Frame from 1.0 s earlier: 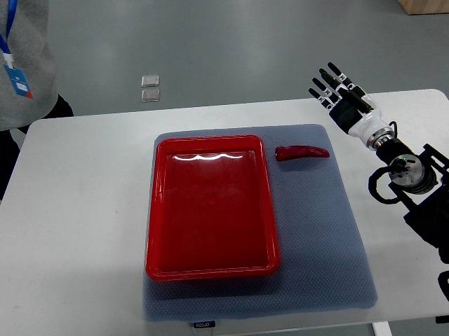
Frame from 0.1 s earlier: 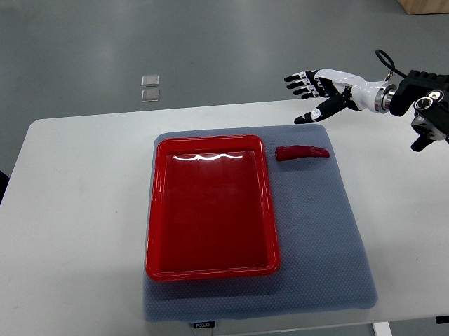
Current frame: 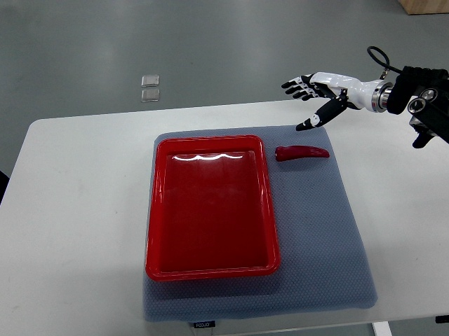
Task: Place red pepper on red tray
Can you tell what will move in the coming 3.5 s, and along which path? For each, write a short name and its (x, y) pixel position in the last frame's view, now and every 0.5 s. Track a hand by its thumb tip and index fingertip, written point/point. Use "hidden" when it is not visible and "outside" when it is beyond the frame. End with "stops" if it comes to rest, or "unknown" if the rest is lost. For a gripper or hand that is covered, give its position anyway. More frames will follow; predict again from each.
red pepper: (302, 153) (302, 153) (303, 150) (308, 138) (291, 117) (206, 175) (206, 191) (206, 191)
white and black robot hand: (297, 128)/(283, 86) (294, 160)/(274, 123) (298, 161)/(281, 134) (306, 147)/(292, 130) (290, 126)/(275, 110) (207, 183)/(189, 173) (209, 198)/(185, 179) (245, 98)/(247, 60)

